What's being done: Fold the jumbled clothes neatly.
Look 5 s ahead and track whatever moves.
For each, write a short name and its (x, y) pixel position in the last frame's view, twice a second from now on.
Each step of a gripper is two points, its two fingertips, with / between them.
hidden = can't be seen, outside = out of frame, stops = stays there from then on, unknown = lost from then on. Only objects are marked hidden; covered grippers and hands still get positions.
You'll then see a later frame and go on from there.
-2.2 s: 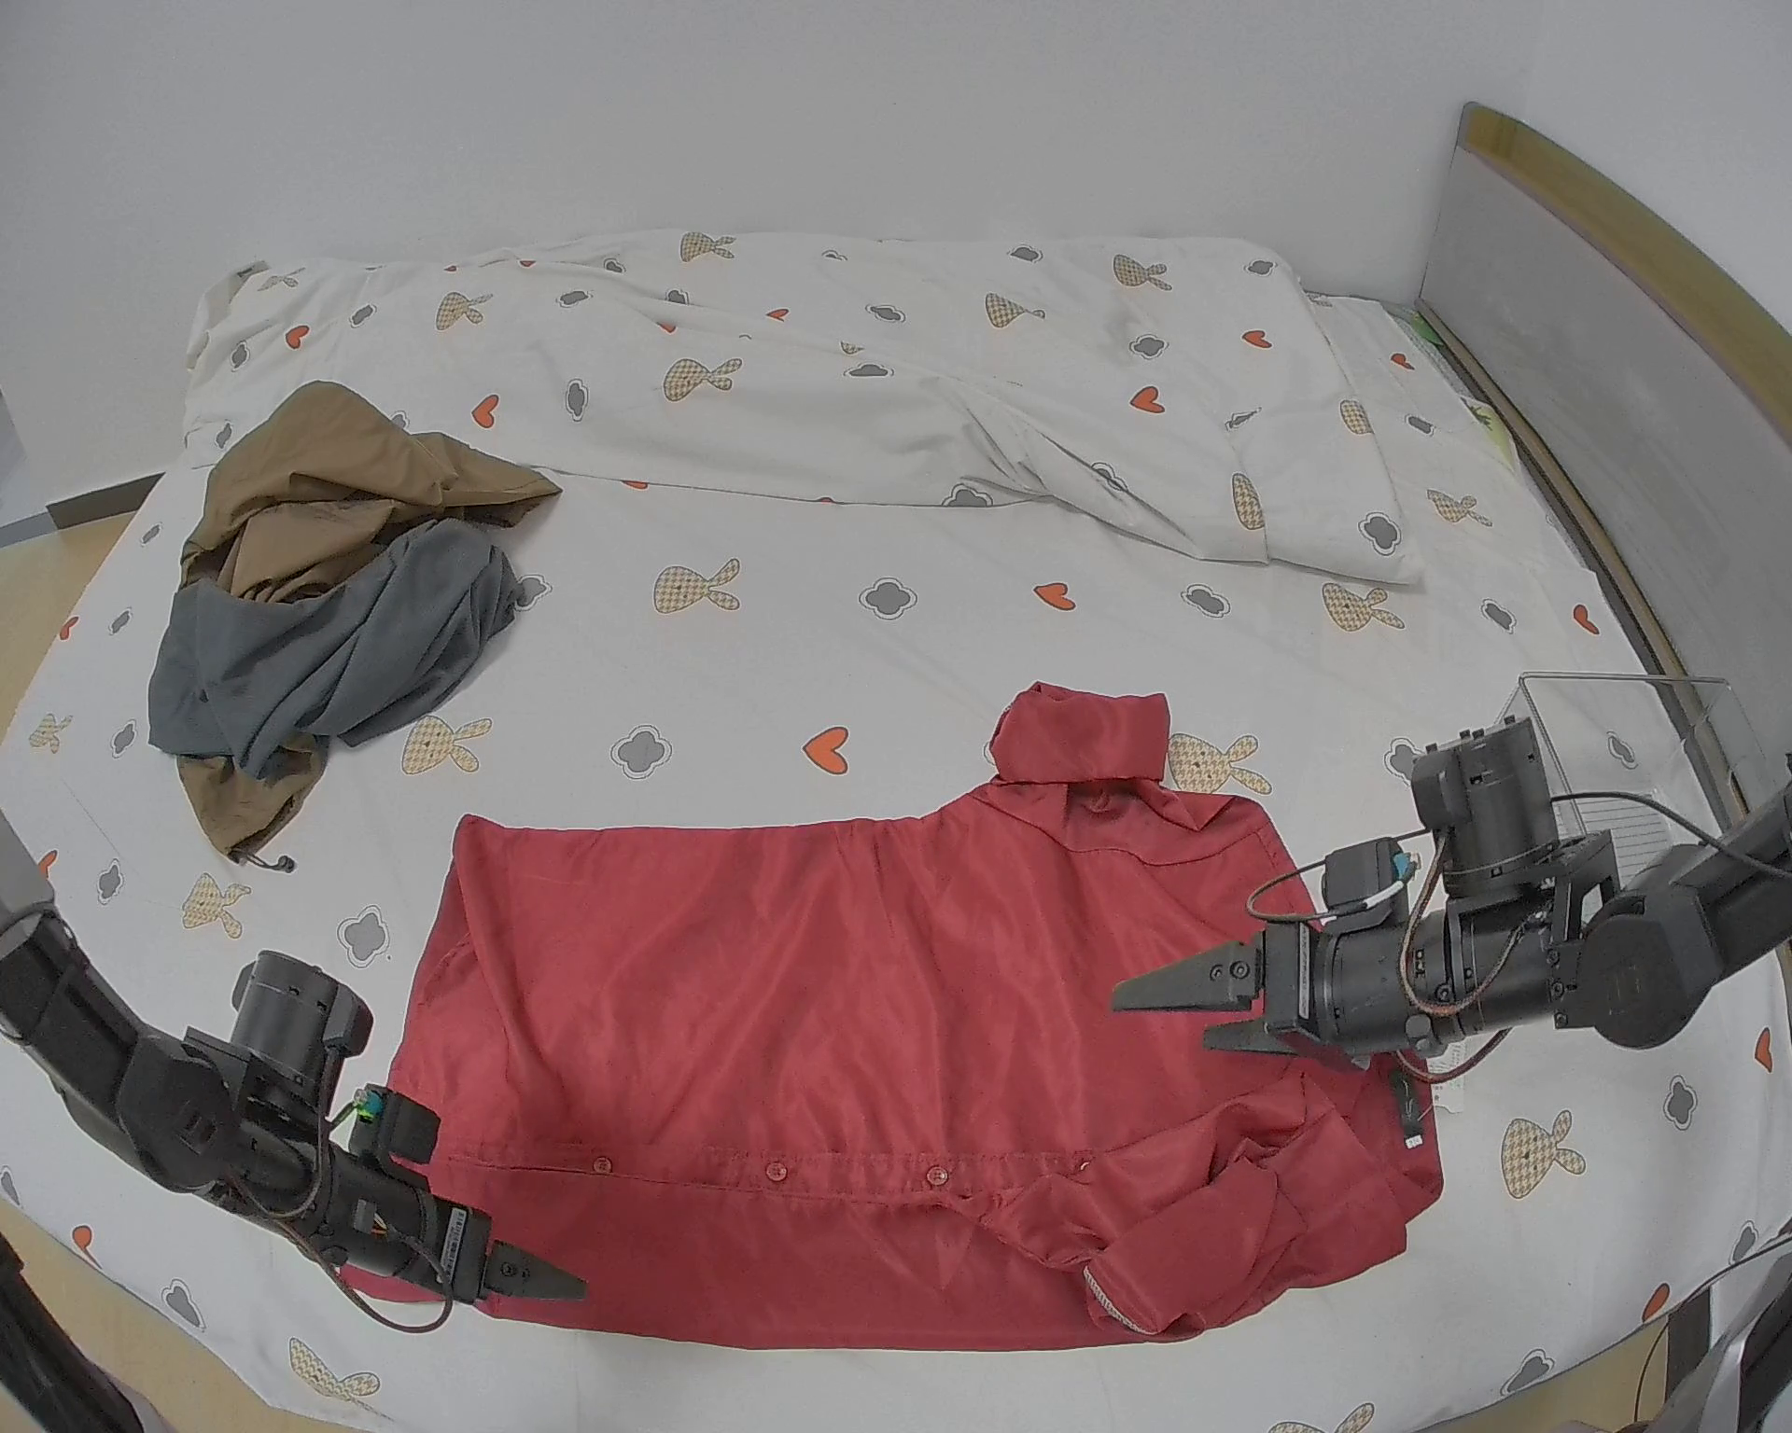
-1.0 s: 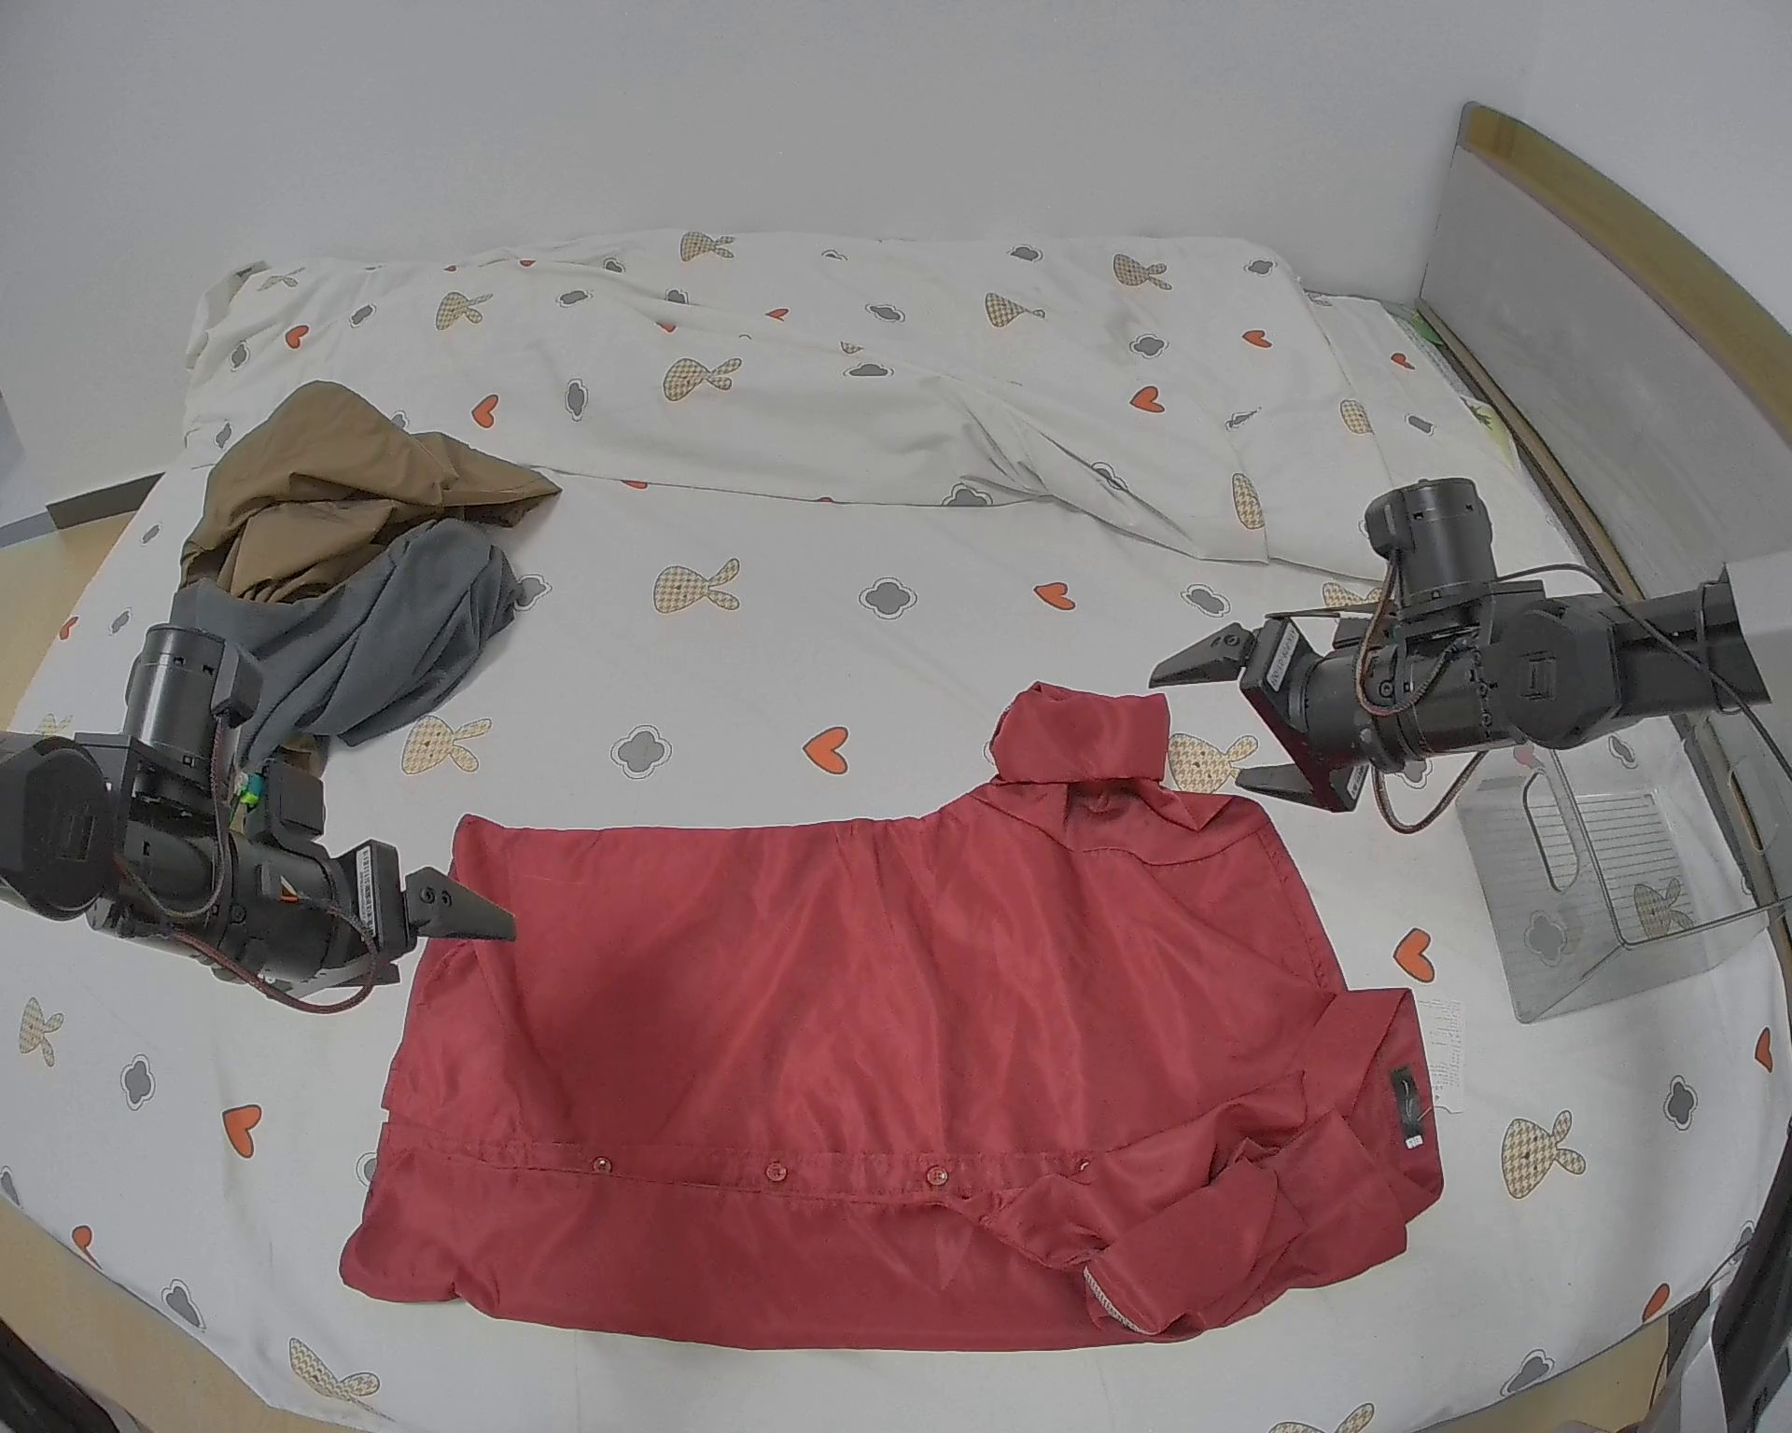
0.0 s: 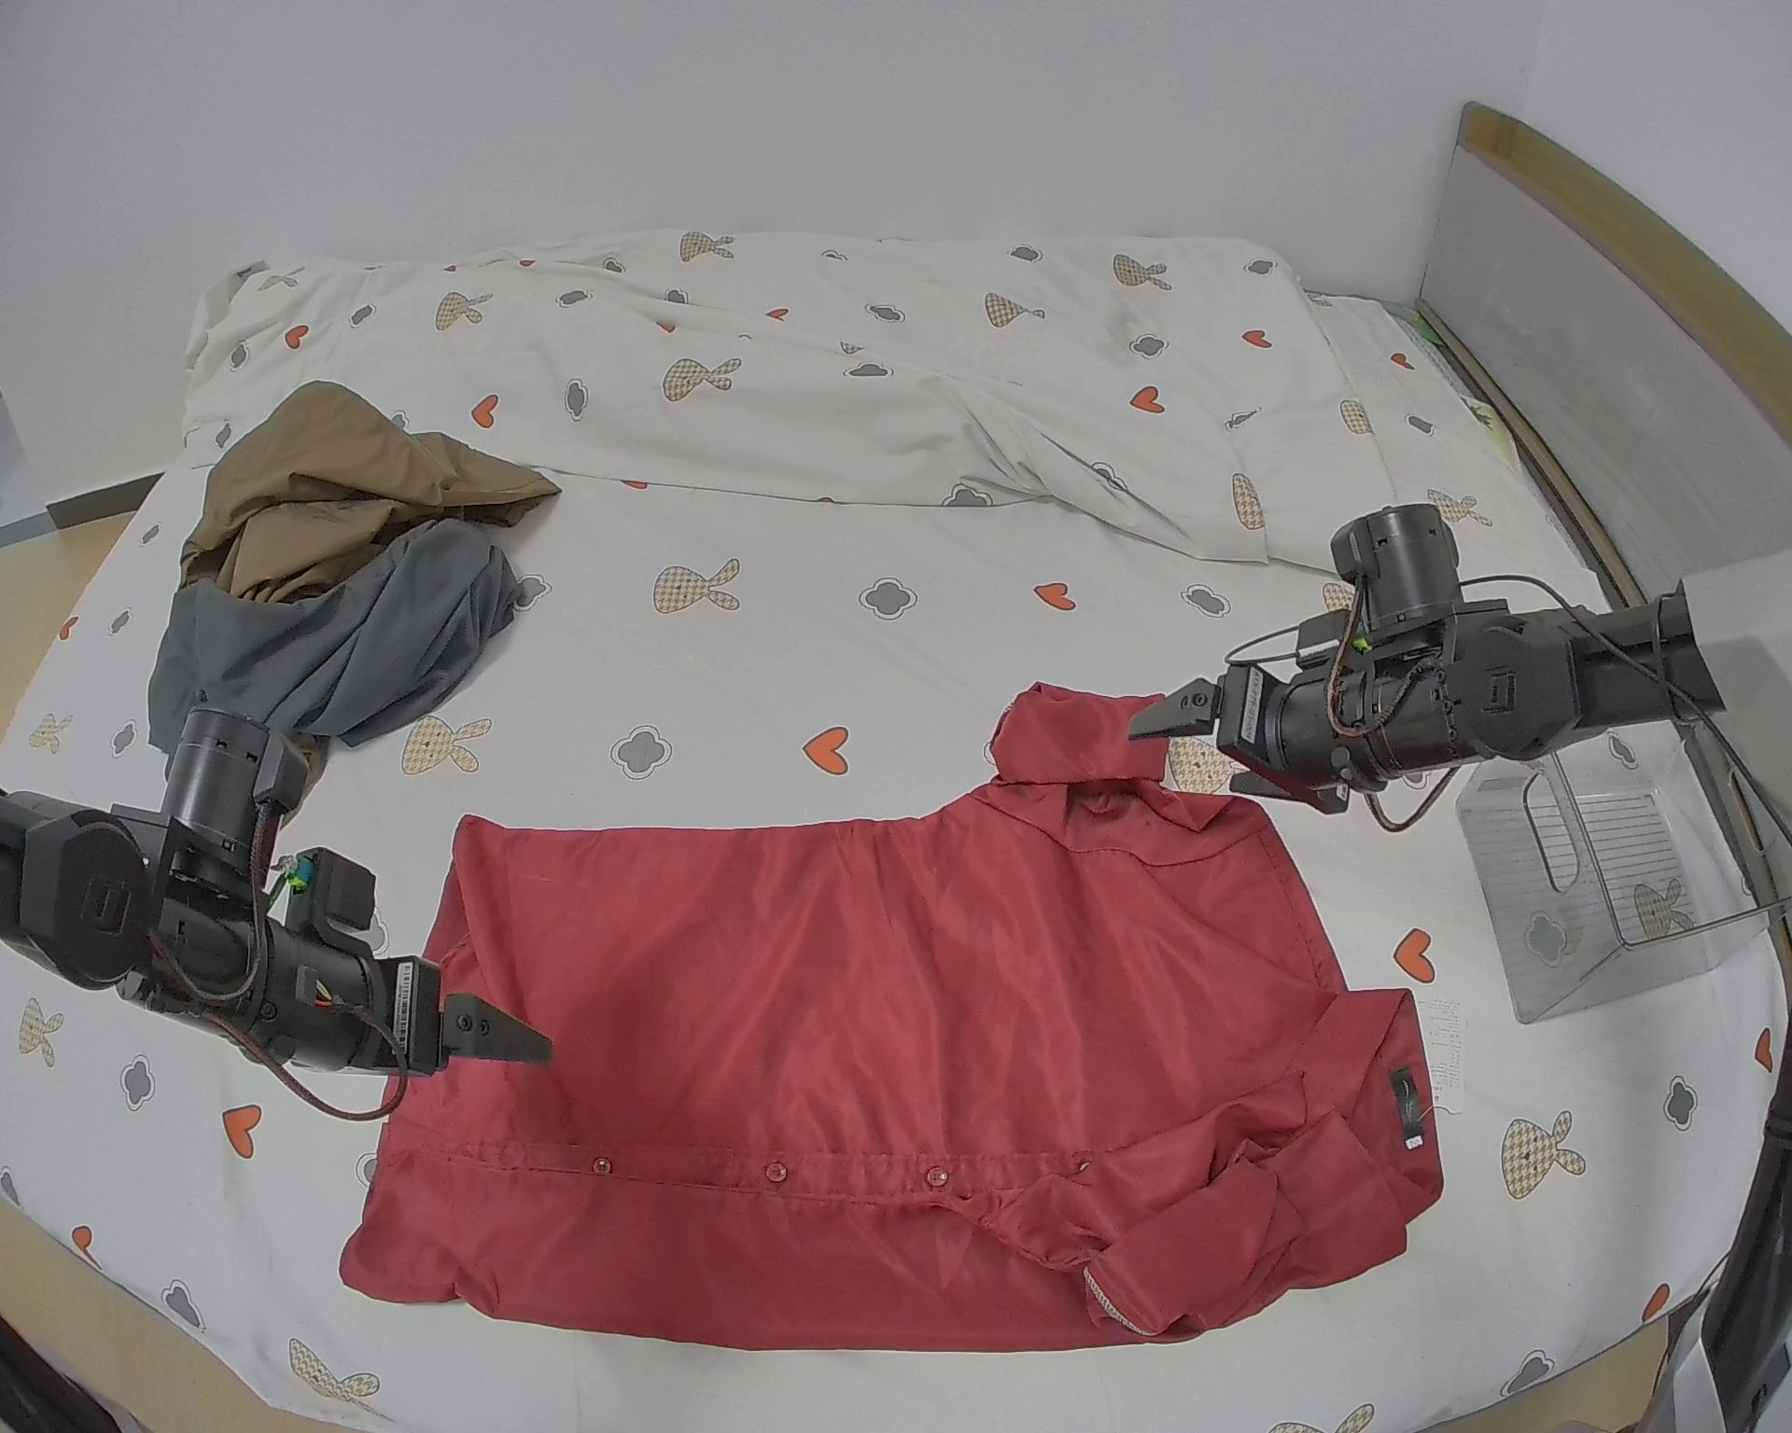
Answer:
robot's left gripper: (439, 1044)/(555, 1041) (461, 1045)/(570, 1042) (462, 1057)/(568, 1059) (461, 1072)/(567, 1078) (459, 1071)/(565, 1077) (458, 1076)/(564, 1082) (434, 998)/(536, 993) (410, 861)/(500, 842) (461, 823)/(549, 826) (510, 791)/(595, 823) (527, 805)/(608, 836)
robot's right gripper: (1134, 717)/(1235, 774) (1171, 771)/(1262, 786) (1142, 756)/(1229, 753) (1126, 749)/(1224, 742) (1105, 703)/(1208, 702) (1115, 706)/(1148, 708) stops

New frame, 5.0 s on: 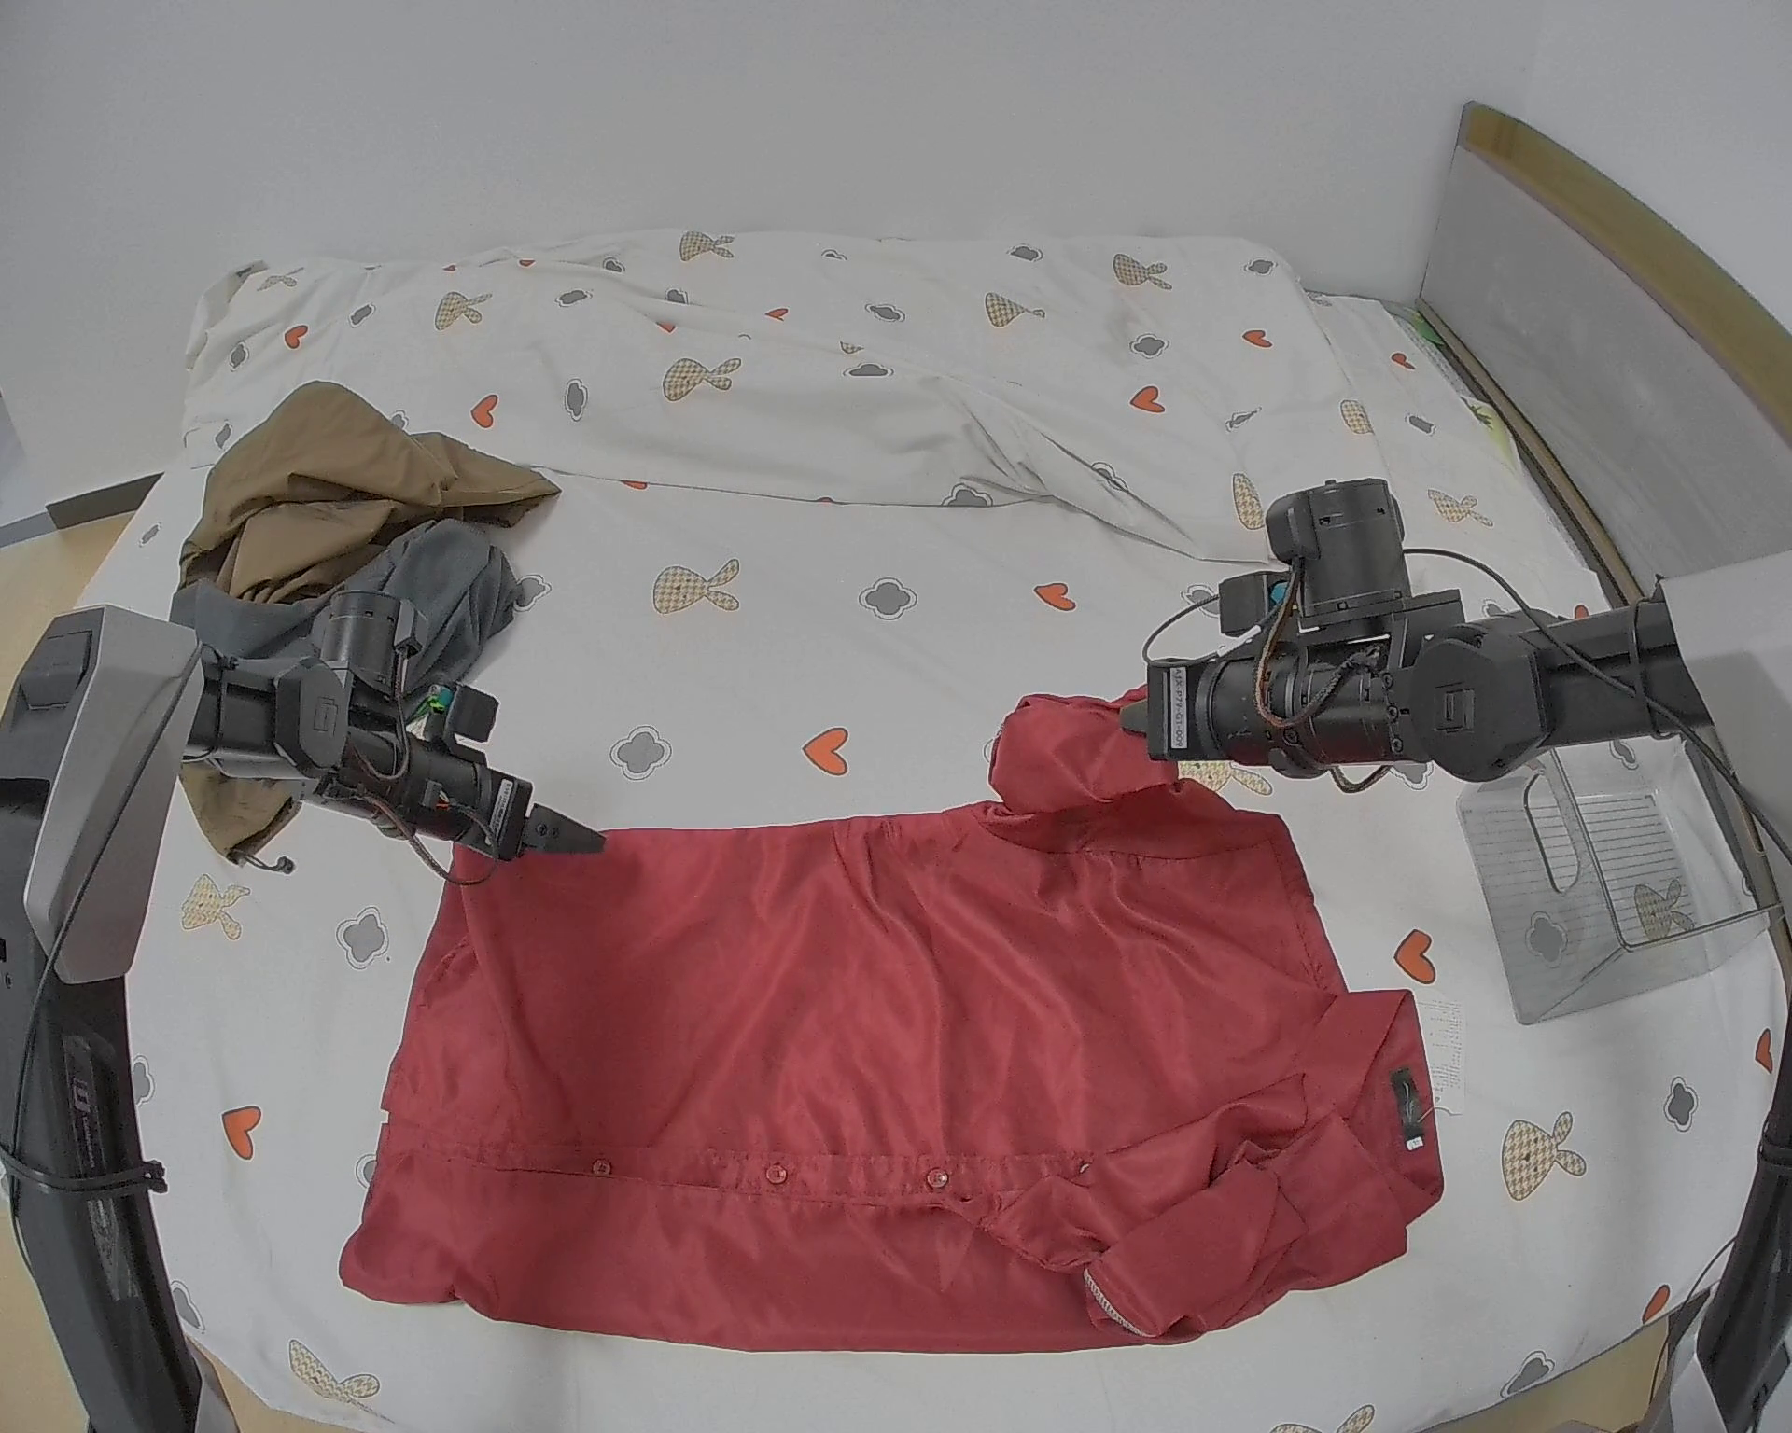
red button-up shirt: (902, 1066) (902, 1066) (902, 1066) (903, 1065) (906, 1079) (909, 1117) (904, 1146) (903, 1154) stops
robot's left gripper: (527, 805)/(608, 836) (531, 822)/(610, 852) (544, 846)/(572, 857) (551, 839)/(555, 840) (523, 860)/(528, 862) (498, 968)/(502, 971) (493, 1046)/(498, 1049) (480, 1074)/(537, 1112) (450, 1092)/(540, 1153) (401, 1080)/(493, 1133) (455, 1033)/(542, 1074)
robot's right gripper: (1128, 703)/(1140, 703) (1119, 706)/(1132, 707) (1120, 705)/(1133, 705) (1134, 697)/(1146, 698) (1187, 711)/(1199, 712) (1251, 812)/(1264, 812) (1287, 964)/(1300, 961) (1269, 1014)/(1282, 1011) (1264, 1033)/(1277, 1029) (1265, 1057)/(1277, 1053) (1262, 1061)/(1275, 1057)

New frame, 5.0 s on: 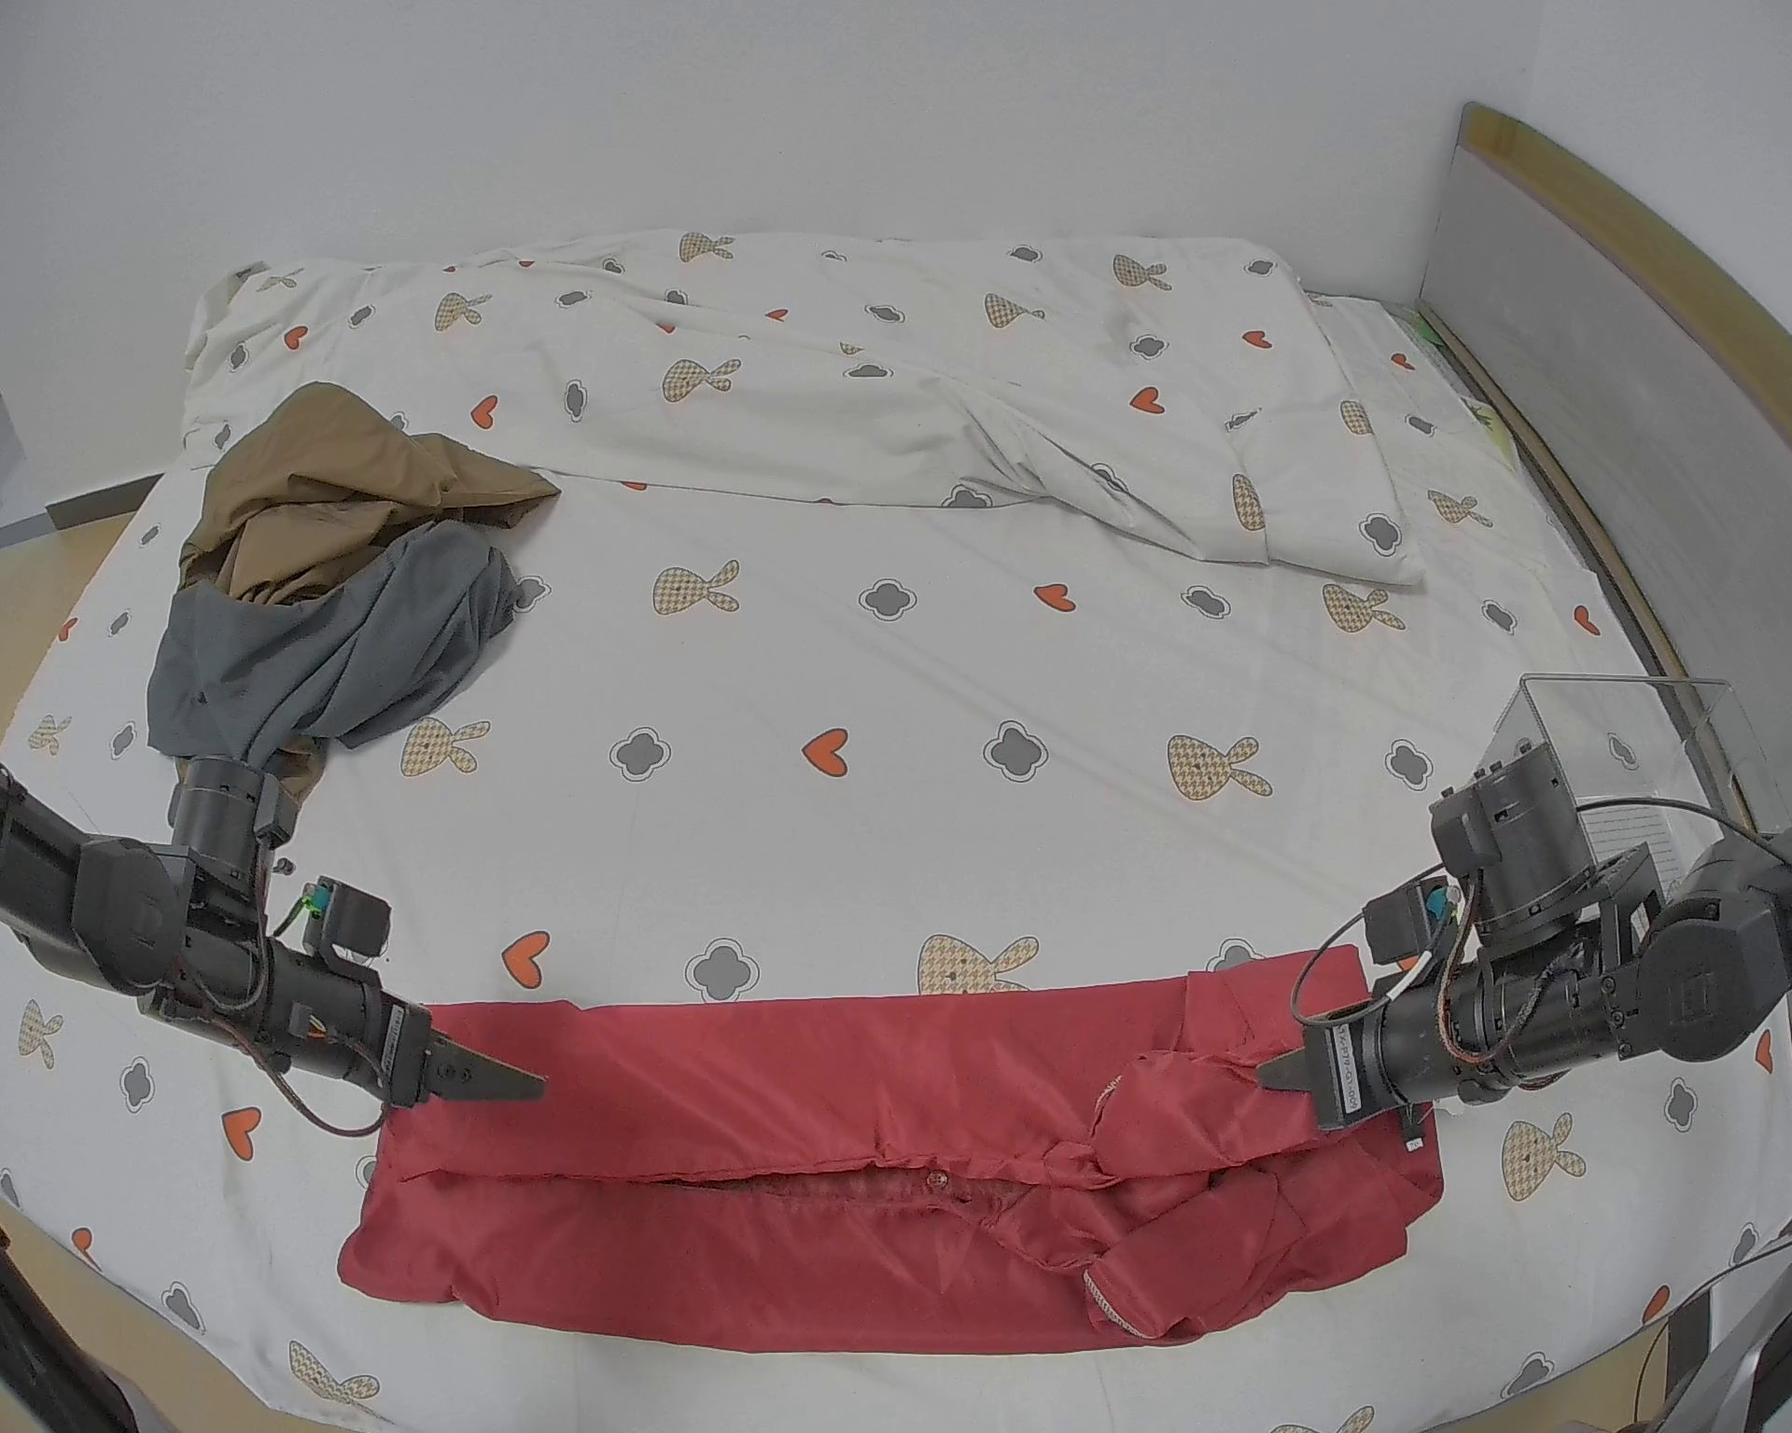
robot's left gripper: (455, 1033)/(542, 1074) (418, 1082)/(519, 1152) (389, 1060)/(492, 1117) (410, 1060)/(487, 1069) (396, 1053)/(468, 1055) (435, 1028)/(442, 1028) (418, 967)/(422, 966) (426, 976)/(429, 975) (370, 982)/(437, 957) (464, 1010)/(531, 985) (518, 1068)/(586, 1036)
robot's right gripper: (1262, 1061)/(1275, 1057) (1256, 1035)/(1269, 1032) (1257, 1023)/(1269, 1020) (1253, 1023)/(1265, 1019) (1248, 1023)/(1261, 1020) (1249, 1026)/(1261, 1023) (1236, 1051)/(1249, 1048) (1237, 1060)/(1250, 1057) (1237, 1058)/(1250, 1055) (1245, 1047)/(1258, 1044) (1204, 1047)/(1324, 1026)

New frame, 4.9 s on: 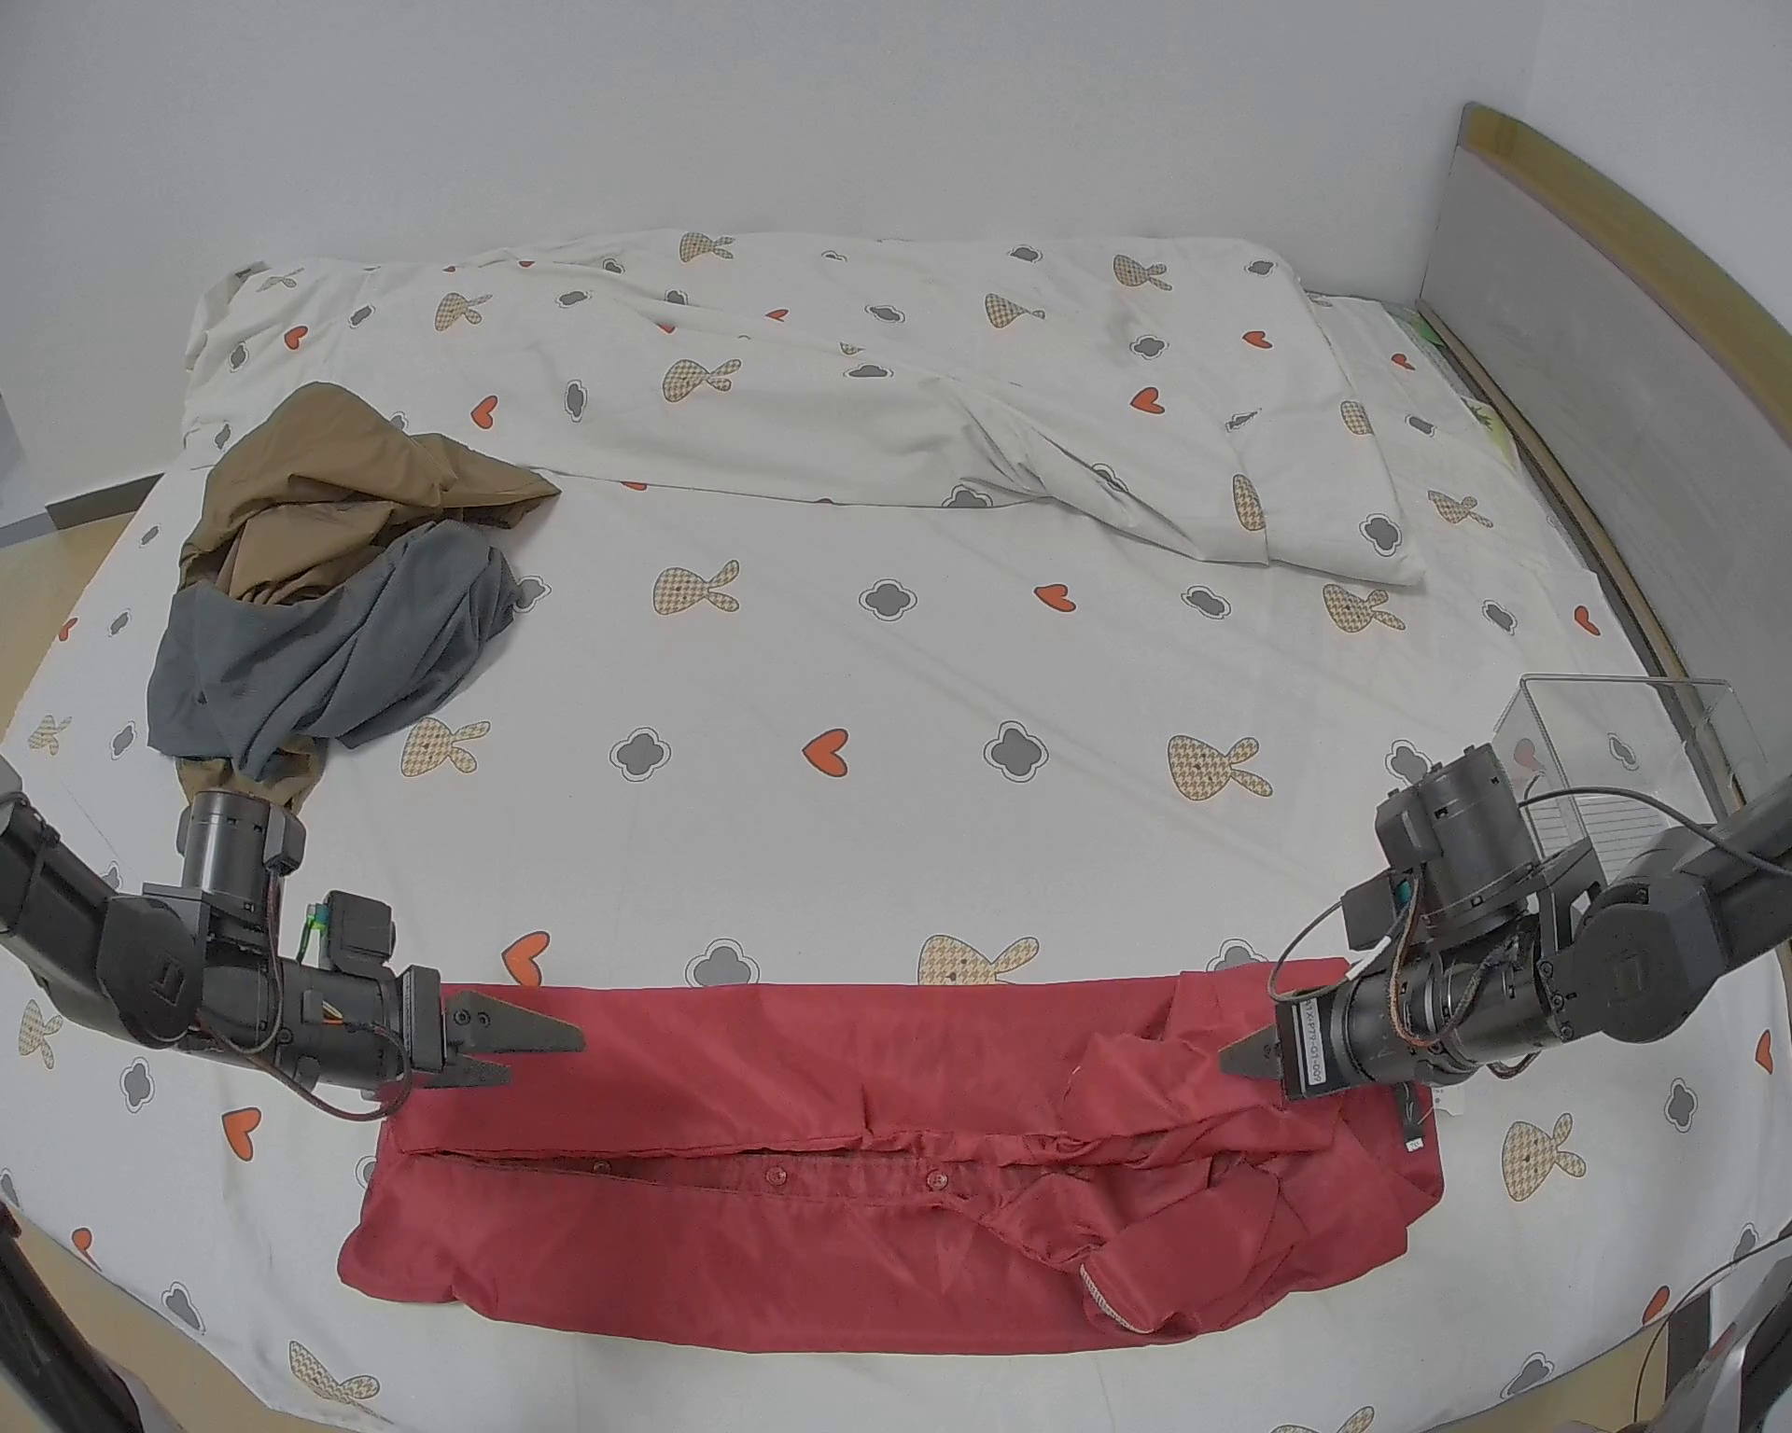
robot's left gripper: (512, 1060)/(580, 1028) (523, 1082)/(591, 1047) (521, 1085)/(589, 1049) (504, 1091)/(582, 1055) (499, 1110)/(576, 1067) (478, 1100)/(554, 1052) (496, 1084)/(573, 1046) (511, 1104)/(591, 1069) (509, 1121)/(598, 1093) (486, 1114)/(571, 1080) (482, 1104)/(567, 1070)
robot's right gripper: (1225, 1046)/(1307, 1032) (1245, 1037)/(1368, 1029) (1208, 986)/(1306, 1025) (1215, 1030)/(1310, 1079) (1250, 1059)/(1341, 1110) (1259, 1022)/(1349, 1077) (1228, 938)/(1320, 989) (1057, 1006)/(1165, 1051) (1031, 1071)/(1141, 1109) (1033, 1128)/(1153, 1154) (1054, 1050)/(1175, 1083)

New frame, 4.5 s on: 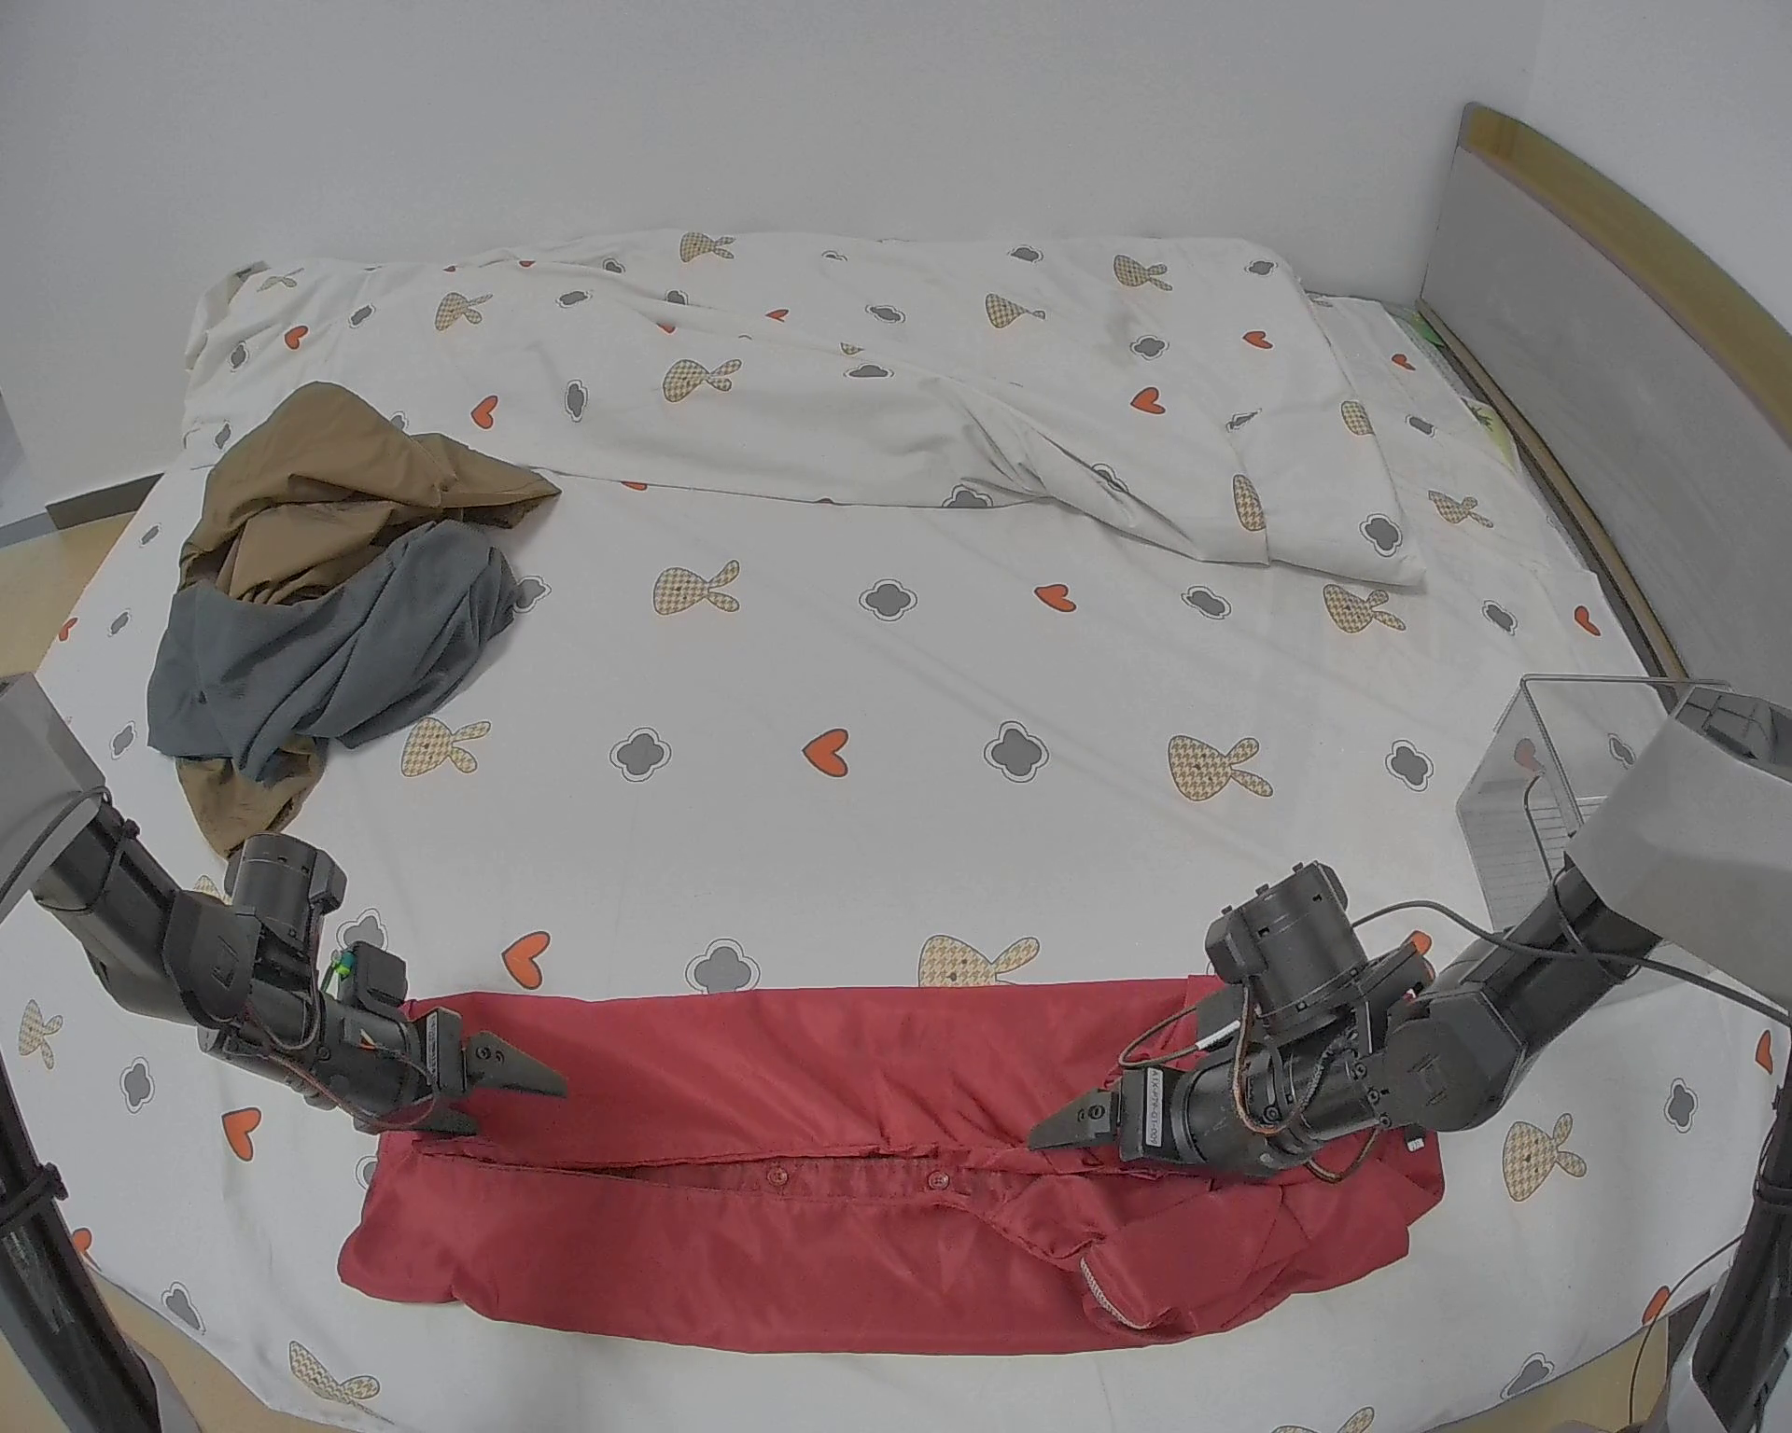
robot's left gripper: (486, 1114)/(571, 1080) (482, 1104)/(567, 1070) (528, 1097)/(620, 1069) (522, 1075)/(615, 1040) (507, 1059)/(598, 1023) (503, 1059)/(593, 1023) (499, 1064)/(589, 1029) (449, 1072)/(542, 1081) (381, 1024)/(453, 1010) (389, 1111)/(423, 1093) (364, 1097)/(393, 1067)
robot's right gripper: (1033, 1128)/(1153, 1154) (1054, 1050)/(1175, 1083) (924, 980)/(1056, 1021) (787, 1026)/(922, 1058) (754, 1123)/(896, 1140) (751, 1143)/(893, 1145) (814, 966)/(965, 993) (1289, 732)/(1367, 814) (1483, 712)/(1479, 805) (1501, 704)/(1492, 796) (1501, 708)/(1491, 800)

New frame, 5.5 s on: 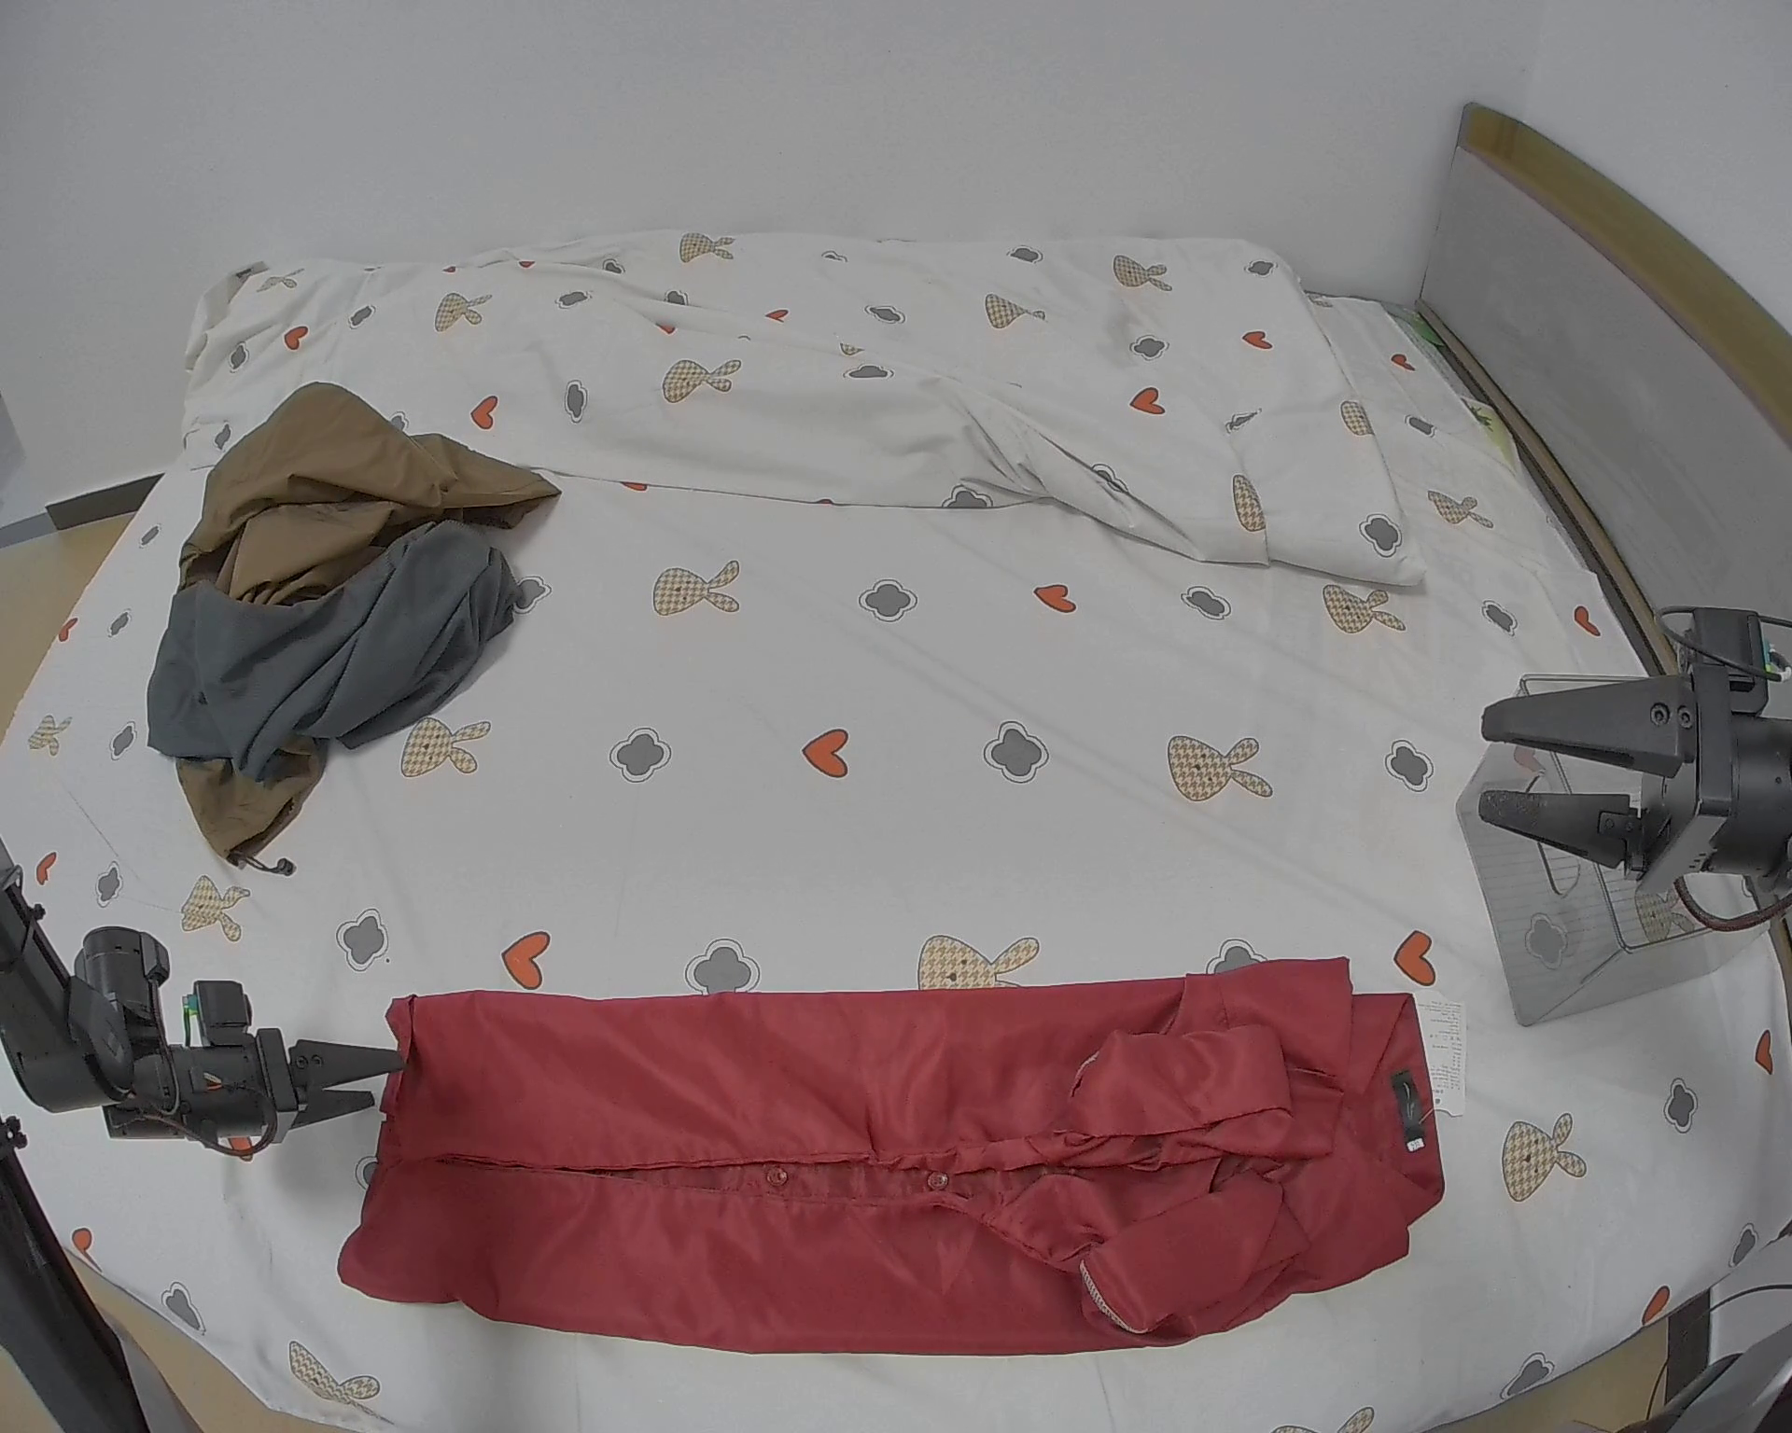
red button-up shirt: (896, 1159) (896, 1159) (896, 1159) (897, 1159) (899, 1159) (879, 1155) (828, 1153) (741, 1144) (747, 1140) (804, 1139) (867, 1139)
robot's left gripper: (375, 1087)/(404, 1053) (410, 1110)/(446, 1080) (448, 1143)/(487, 1117) (459, 1142)/(498, 1117) (480, 1133)/(484, 1131) (462, 1135)/(466, 1134) (371, 1107)/(374, 1105) (250, 1034)/(252, 1032) (327, 1013)/(331, 1010) (552, 918)/(556, 915) (786, 976)/(792, 974)

